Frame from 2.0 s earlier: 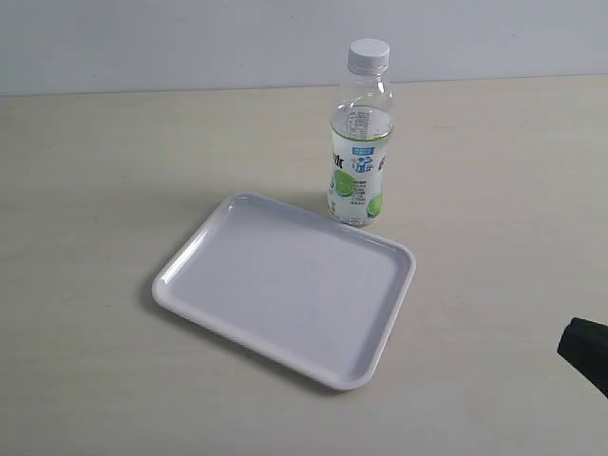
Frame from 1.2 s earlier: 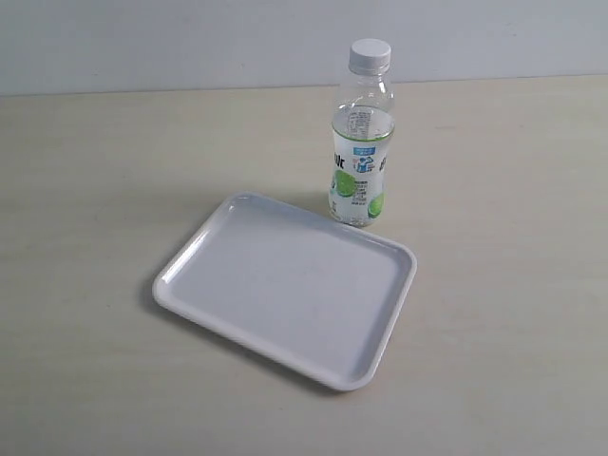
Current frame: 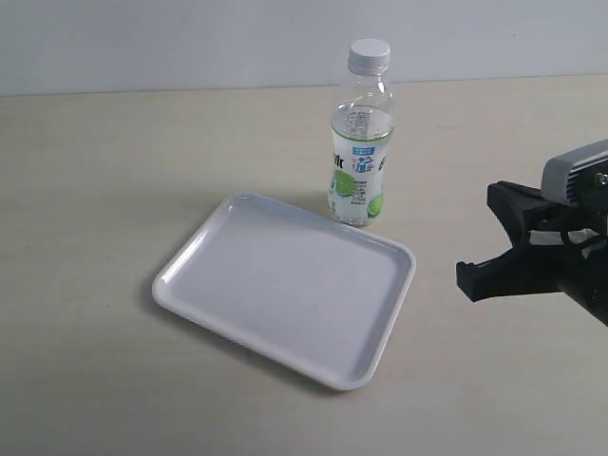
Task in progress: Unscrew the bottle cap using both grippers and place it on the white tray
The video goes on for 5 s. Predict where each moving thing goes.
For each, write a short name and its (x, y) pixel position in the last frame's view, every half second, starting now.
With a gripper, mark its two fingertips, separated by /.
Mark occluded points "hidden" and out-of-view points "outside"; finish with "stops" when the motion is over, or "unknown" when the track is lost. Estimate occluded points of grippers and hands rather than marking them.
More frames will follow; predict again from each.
robot's left gripper: outside outside outside (181, 70)/(205, 84) (303, 124)/(345, 171) (322, 142)/(367, 185) (347, 162)/(391, 203) (342, 161)/(392, 193) (350, 160)/(402, 192) (361, 161)/(396, 184) (371, 166)/(404, 194)
robot's right gripper: (489, 193)/(489, 193) (515, 146)/(515, 146) outside outside outside outside outside outside outside outside (509, 61)/(509, 61)

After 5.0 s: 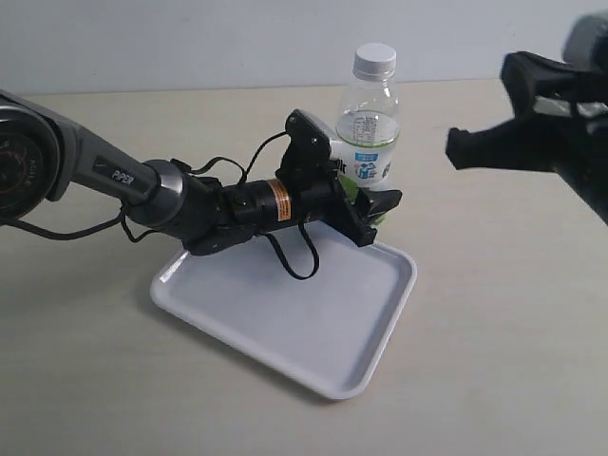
clear bottle with lime label: (366, 148) (374, 150) (376, 153) (377, 154) (379, 156) (384, 159) stops
white bottle cap: (374, 61) (392, 65) (398, 70) (400, 70) (403, 72) (414, 77) (416, 79) (417, 80) (416, 80) (412, 80) (410, 81)
robot's left gripper: (371, 166)/(404, 194) (372, 167)/(402, 201) (377, 171)/(404, 207) (378, 171)/(405, 207) (380, 174)/(406, 211) (381, 174)/(405, 214) stops
robot's right gripper: (509, 61)/(509, 61) outside outside outside outside outside (408, 57)/(464, 46) (393, 91)/(443, 74) (395, 95)/(431, 83) (398, 99)/(426, 79) (407, 105)/(416, 74)

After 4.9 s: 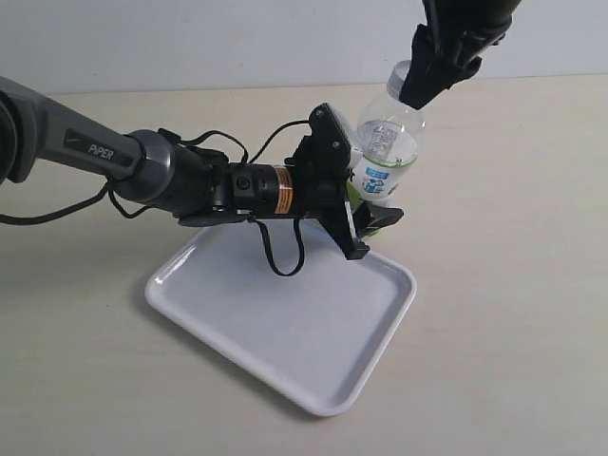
robot's left gripper: (381, 176)/(405, 216) (382, 176)/(405, 217) (382, 176)/(405, 217) (382, 176)/(405, 217) (382, 175)/(405, 216) (381, 176)/(405, 215) (381, 176)/(405, 216) (381, 176)/(405, 216) (381, 176)/(406, 215) (375, 170)/(403, 204) (377, 169)/(406, 202)
robot's right gripper: (406, 105)/(418, 74) (416, 108)/(409, 71) (427, 106)/(400, 70) (428, 106)/(398, 71) (420, 117)/(391, 60) (386, 105)/(421, 72) (387, 97)/(425, 79) (399, 99)/(421, 75) (419, 102)/(389, 66) (405, 67)/(372, 27) outside

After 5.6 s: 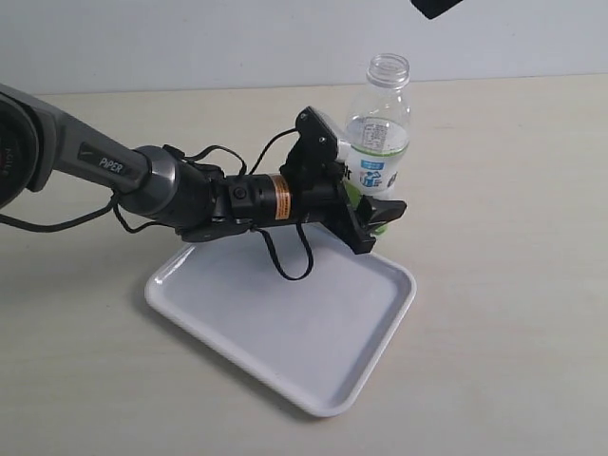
white bottle cap: hidden hidden hidden hidden hidden hidden (292, 183) (286, 228) (280, 272) (280, 283) (279, 290)
robot's left gripper: (382, 172)/(411, 205) (386, 175)/(415, 213) (378, 175)/(408, 218) (355, 183)/(377, 225) (334, 187)/(341, 207) (273, 170)/(274, 170) (220, 138)/(221, 138) (206, 128)/(207, 128) (215, 122)/(216, 122) (211, 125)/(211, 125) (211, 126)/(211, 126)
robot's right gripper: (420, 8)/outside (420, 10)/outside (415, 10)/outside (404, 8)/outside (400, 6)/outside (338, 6)/outside (268, 207)/(292, 176) (252, 255)/(278, 228) (259, 301)/(286, 277) (260, 302)/(287, 278) (260, 313)/(288, 289)

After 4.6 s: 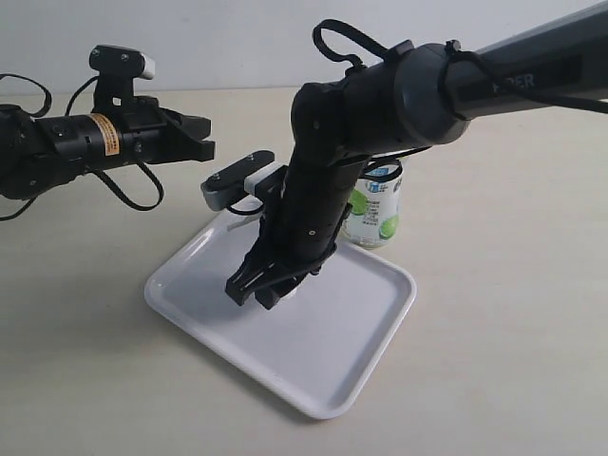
white bottle cap: (280, 283) (279, 291) (277, 297) (275, 304) stops
robot's left gripper: (211, 125)/(211, 125) (211, 126)/(211, 126) (211, 126)/(211, 126) (211, 126)/(211, 126) (211, 126)/(211, 126) (211, 126)/(211, 126) (211, 126)/(211, 126) (211, 126)/(211, 126) (211, 126)/(211, 126) (201, 47)/(201, 48) outside
robot's right gripper: (261, 303)/(288, 279) (261, 314)/(288, 290) (259, 315)/(287, 291) (252, 304)/(285, 277) (246, 186)/(257, 178) (279, 114)/(279, 114) outside outside stops

